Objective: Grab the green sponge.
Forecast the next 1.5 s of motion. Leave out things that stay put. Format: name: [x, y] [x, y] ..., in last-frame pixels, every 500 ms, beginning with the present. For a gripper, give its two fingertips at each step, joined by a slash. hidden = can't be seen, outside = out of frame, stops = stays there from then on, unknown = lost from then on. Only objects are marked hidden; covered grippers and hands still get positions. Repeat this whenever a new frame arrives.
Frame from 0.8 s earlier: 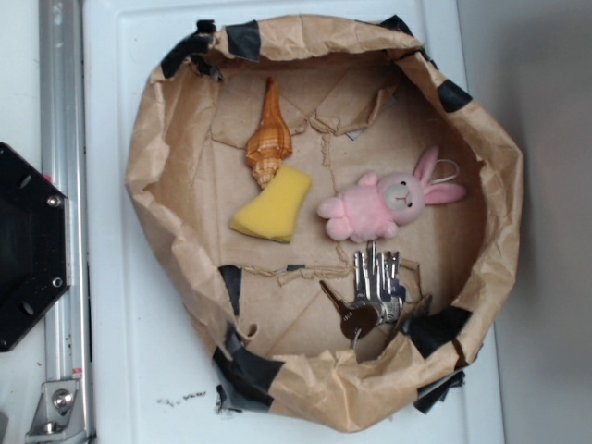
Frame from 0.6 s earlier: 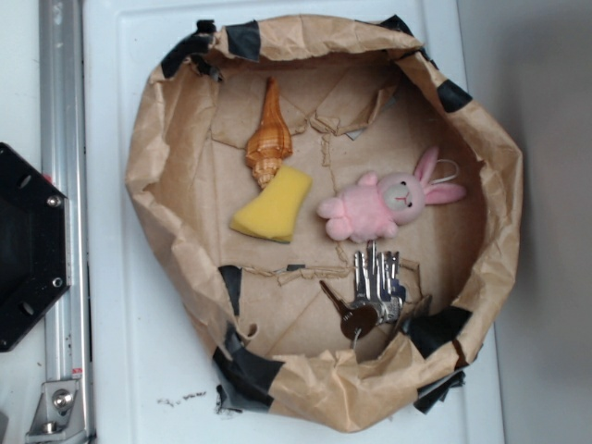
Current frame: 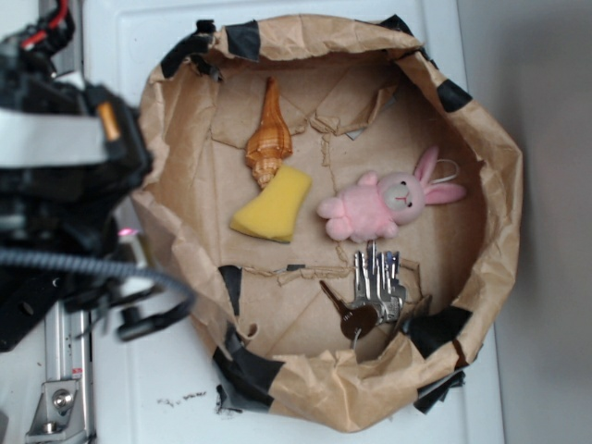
black robot gripper: [125, 162]/[104, 236] [245, 176]/[222, 247] [313, 176]/[289, 242] [325, 190]/[302, 250]

